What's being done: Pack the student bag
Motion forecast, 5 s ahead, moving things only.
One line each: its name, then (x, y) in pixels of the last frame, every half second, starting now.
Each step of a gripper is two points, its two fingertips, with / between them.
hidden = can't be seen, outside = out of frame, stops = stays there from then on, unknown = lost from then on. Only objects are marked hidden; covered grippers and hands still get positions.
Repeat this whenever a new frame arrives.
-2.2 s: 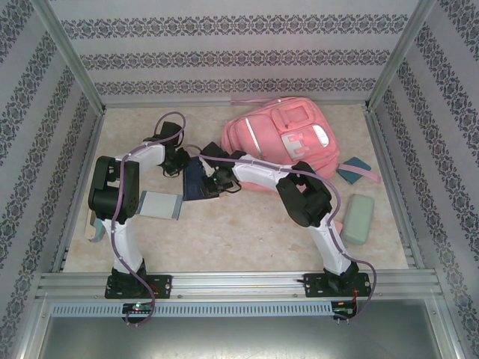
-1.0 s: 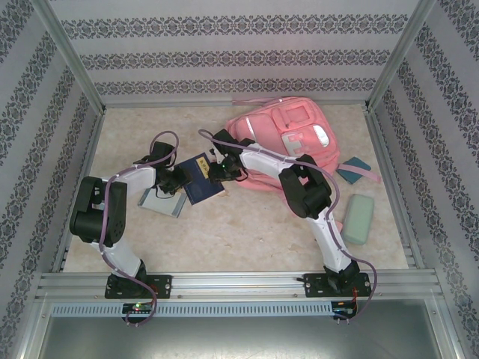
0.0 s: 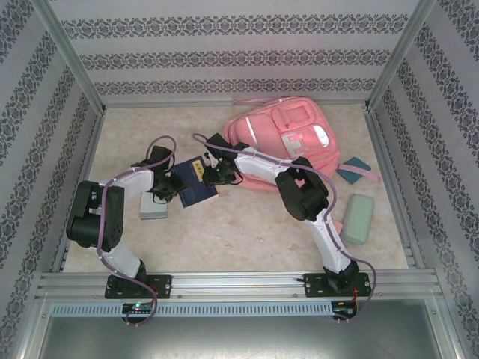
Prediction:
pink backpack: (281, 144) (281, 144) (281, 144) (281, 144) (280, 144) (279, 144) (273, 145) (253, 145) (254, 144) (251, 142) (251, 141)
navy book with yellow label: (195, 181) (193, 182) (192, 181) (191, 179) (190, 174) (190, 167) (191, 156) (200, 135) hidden hidden hidden
robot's left gripper: (176, 195)/(184, 190) (177, 194)/(184, 190) (184, 184)/(189, 180) (188, 191)/(189, 190) (187, 184)/(189, 183) (187, 181)/(189, 180) (189, 169)/(190, 168) (204, 144)/(205, 142) (247, 146)/(248, 145) (257, 150)/(259, 149) (248, 158)/(259, 153)
robot's right gripper: (208, 185)/(215, 184) (204, 186)/(211, 185) (205, 186)/(212, 185) (203, 186)/(210, 185) (220, 152)/(231, 149) (241, 153)/(251, 150) (245, 148)/(246, 148) (246, 115)/(247, 115) (248, 113)/(248, 113) stops

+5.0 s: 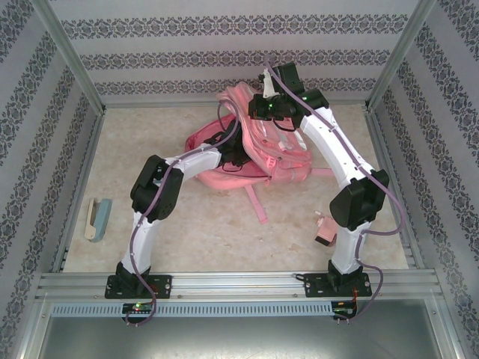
pink backpack: (251, 141) (250, 145) (250, 149) (252, 151) (261, 149) (269, 147) stops
pale grey notebook: (154, 199) (154, 199) (154, 199) (155, 199) (160, 196) (167, 195) (177, 195) (182, 196) (186, 196) stops
robot's left gripper: (249, 158)/(260, 153) (238, 157)/(249, 153) (186, 169)/(200, 163) (153, 191)/(166, 183) (154, 188)/(164, 182) (177, 188)/(185, 182) (173, 190)/(182, 184) (154, 183)/(164, 175) (160, 194)/(169, 186) (168, 203)/(176, 195) (166, 207)/(175, 200)
robot's right gripper: (250, 111)/(251, 111) (251, 114)/(252, 115) (246, 121)/(247, 121) (241, 135)/(242, 135) (243, 142)/(255, 141) (231, 145)/(244, 144) (207, 159)/(218, 158) (193, 178)/(205, 177) (199, 188)/(210, 187) (206, 187)/(217, 187) (205, 193)/(216, 194)

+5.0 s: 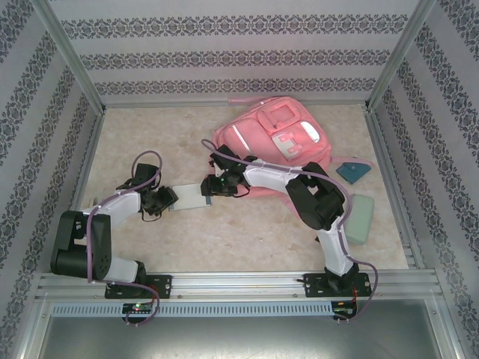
pale grey notebook: (189, 197) (190, 194) (186, 191) (190, 175) (201, 146) (204, 133) (201, 133) (199, 135) (198, 137) (197, 136) (191, 144)
robot's left gripper: (166, 207)/(174, 200) (170, 204)/(175, 200) (168, 202)/(173, 198) (167, 200)/(177, 192) (180, 174)/(189, 159) (185, 152)/(188, 137) (180, 145)/(182, 130) (168, 141)/(169, 126) (179, 148)/(180, 134) (182, 138)/(182, 136) (174, 144)/(174, 142)
robot's right gripper: (205, 193)/(216, 194) (201, 195)/(210, 196) (196, 192)/(200, 193) (199, 179)/(201, 180) (218, 138)/(220, 139) (216, 136)/(218, 138) (214, 137)/(216, 139) (214, 138)/(216, 139) (211, 139)/(212, 141) (211, 140)/(213, 143) (235, 148)/(245, 149)

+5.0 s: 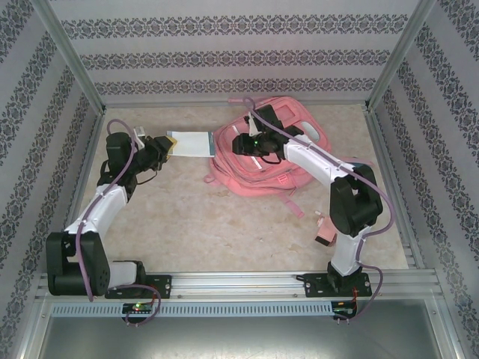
pink backpack: (269, 147) (269, 147) (269, 147) (266, 146) (259, 144) (255, 139) (254, 139) (254, 143) (254, 148) stops
blue and cream stapler: hidden hidden hidden hidden (97, 219) (97, 219) (98, 219) (98, 218) (99, 218) (104, 214) (113, 207)
robot's left gripper: (174, 144)/(175, 142) (173, 149)/(174, 147) (172, 149)/(173, 147) (176, 151)/(177, 149) (215, 139)/(216, 137) (255, 140)/(256, 139) (254, 153)/(267, 143) (210, 155)/(229, 143) (134, 179)/(153, 159) (92, 210)/(105, 186) (91, 218)/(101, 194)
robot's right gripper: (235, 148)/(244, 149) (233, 155)/(246, 151) (240, 158)/(241, 158) (248, 128)/(249, 128) (248, 118)/(248, 118) (251, 106)/(252, 106) (255, 103)/(256, 103) (258, 110)/(258, 110) (245, 127)/(246, 127) (242, 129)/(242, 129) (242, 130)/(242, 130)

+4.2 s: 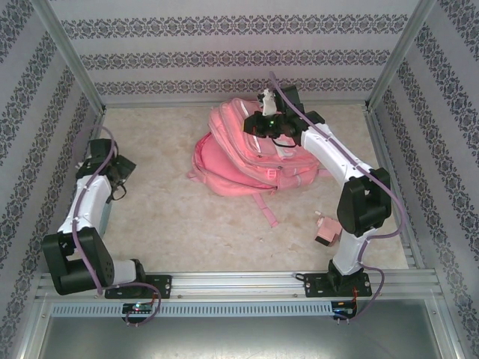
blue and cream stapler: (100, 218) (108, 211) (116, 205) (129, 199) (146, 193) (149, 191) (148, 188) (148, 188) (148, 187) (167, 176) (216, 154)
robot's left gripper: (109, 191)/(126, 169) (89, 217)/(100, 192) (95, 214)/(104, 190) (147, 191)/(155, 168) (138, 196)/(148, 183) (136, 201)/(144, 193) (136, 197)/(144, 189) (135, 195)/(143, 186) (139, 193)/(141, 191) (154, 182)/(156, 180) (211, 157)/(213, 155)
robot's right gripper: (243, 128)/(243, 128) (242, 130)/(242, 130) (242, 130)/(242, 130) (242, 130)/(242, 130) (240, 136)/(240, 136) (240, 136)/(241, 136) (241, 136)/(241, 136) (241, 136)/(241, 136) (241, 136)/(241, 136) (248, 126)/(248, 126) (255, 119)/(255, 119)

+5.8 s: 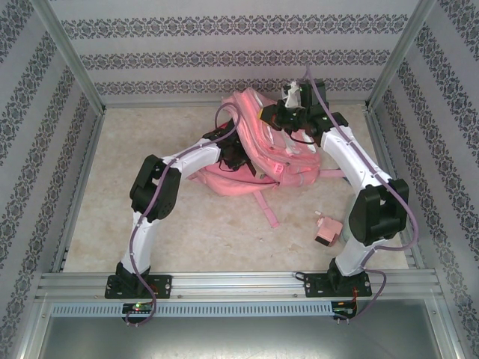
pink backpack: (260, 144) (260, 150) (260, 152) (260, 153) (260, 153) (260, 153) (260, 153) (259, 153) (259, 153) (258, 153) (250, 150)
blue and cream stapler: (254, 162) (246, 167) hidden hidden hidden hidden hidden hidden hidden hidden hidden
pink crank pencil sharpener: (328, 230) (328, 230) (328, 230) (327, 230) (323, 227) (309, 214) (303, 208) (289, 210) (267, 212) (245, 215) (236, 216)
robot's left gripper: (243, 164)/(253, 158) (217, 170)/(233, 162) (187, 175)/(206, 169) (175, 162)/(202, 155) (174, 159)/(201, 152) (181, 168)/(205, 162) (186, 170)/(210, 165) (186, 171)/(210, 165) (183, 175)/(207, 170) (212, 145)/(226, 145) (216, 148)/(224, 149)
robot's right gripper: (259, 117)/(259, 117) (260, 119)/(270, 125) (297, 154)/(319, 167) (320, 199)/(343, 217) (307, 216)/(328, 235) (276, 203)/(297, 218) (299, 192)/(324, 204) (265, 201)/(289, 209) (223, 187)/(246, 195) (254, 188)/(273, 197) (259, 186)/(268, 190)

